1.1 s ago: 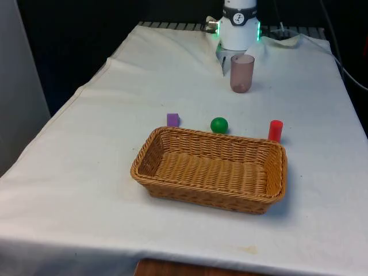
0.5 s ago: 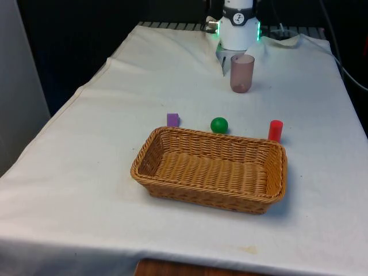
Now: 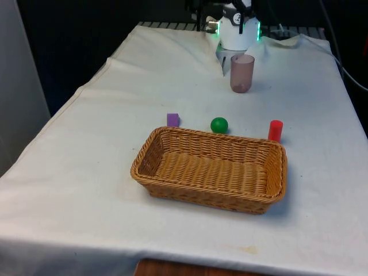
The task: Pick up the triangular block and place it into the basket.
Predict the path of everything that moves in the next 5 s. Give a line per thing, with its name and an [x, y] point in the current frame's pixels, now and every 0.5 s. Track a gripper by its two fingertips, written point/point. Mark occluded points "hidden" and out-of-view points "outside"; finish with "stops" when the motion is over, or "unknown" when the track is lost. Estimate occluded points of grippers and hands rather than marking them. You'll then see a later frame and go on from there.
purple triangular block: [173, 121] [173, 121] [173, 121] [173, 121] [173, 121] [173, 121] [171, 121] [168, 120] [165, 120] [163, 111] [161, 97]
black two-finger gripper: [198, 30]/[240, 33] [189, 49]/[229, 52] [180, 67]/[218, 70] [171, 83]/[208, 86] [162, 91]/[199, 94] [156, 102]/[192, 105] [155, 109]/[186, 113] [156, 115]/[180, 117] [158, 120]/[173, 122] [156, 111]/[171, 112] [154, 98]/[169, 99]

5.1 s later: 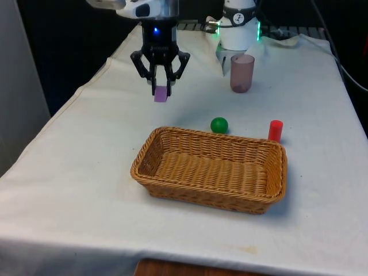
purple triangular block: [160, 94] [160, 88] [165, 95] [183, 113] [202, 132] [209, 155] [203, 166] [198, 165] [195, 167] [194, 172] [194, 172]
black two-finger gripper: [154, 95]/[169, 96] [152, 90]/[168, 91] [156, 97]/[174, 98] [174, 115]/[192, 115] [193, 133]/[211, 134] [200, 156]/[219, 157] [195, 166]/[217, 167] [190, 163]/[226, 165] [190, 157]/[235, 159] [194, 142]/[241, 143] [195, 128]/[243, 127]

